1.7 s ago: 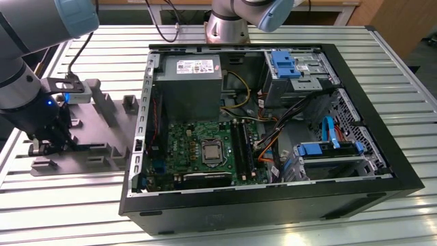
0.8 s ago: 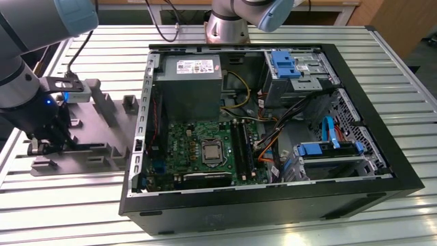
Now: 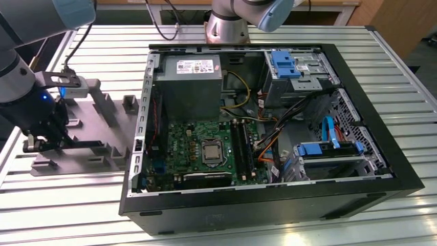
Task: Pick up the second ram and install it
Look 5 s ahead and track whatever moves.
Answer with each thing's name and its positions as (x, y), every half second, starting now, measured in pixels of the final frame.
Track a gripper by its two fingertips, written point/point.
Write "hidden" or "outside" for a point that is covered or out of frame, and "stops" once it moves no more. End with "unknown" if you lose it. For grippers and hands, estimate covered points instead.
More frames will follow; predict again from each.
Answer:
RAM stick: (71, 146) (69, 144) (68, 143) (68, 142) (67, 142) (67, 141) stops

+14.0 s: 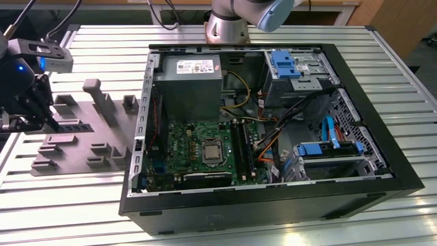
RAM stick: (57, 129) (57, 128) (56, 127) (55, 126) (54, 124) (53, 123) (52, 122) (51, 120) (50, 119) (48, 117) (47, 115)
gripper: (56, 132)/(55, 134) (55, 132)/(55, 133) (54, 131)/(54, 132) (53, 129)/(52, 131) (52, 128)/(51, 129) (51, 126)/(50, 128) (49, 125)/(49, 126) (48, 123)/(47, 125) (47, 122)/(46, 124) (46, 120)/(45, 122) (45, 119)/(44, 121)

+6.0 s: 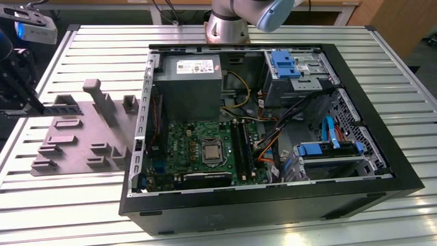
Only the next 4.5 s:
RAM stick: (44, 111) (43, 110) (42, 108) (40, 106) (39, 105) (38, 103) (36, 101) (34, 99) (33, 97) (31, 94)
gripper: (42, 116)/(41, 118) (40, 114)/(40, 116) (39, 113)/(38, 114) (38, 111)/(37, 113) (36, 109)/(35, 111) (35, 107)/(34, 109) (33, 105)/(32, 107) (31, 103)/(30, 105) (29, 101)/(28, 103) (28, 99)/(27, 101)

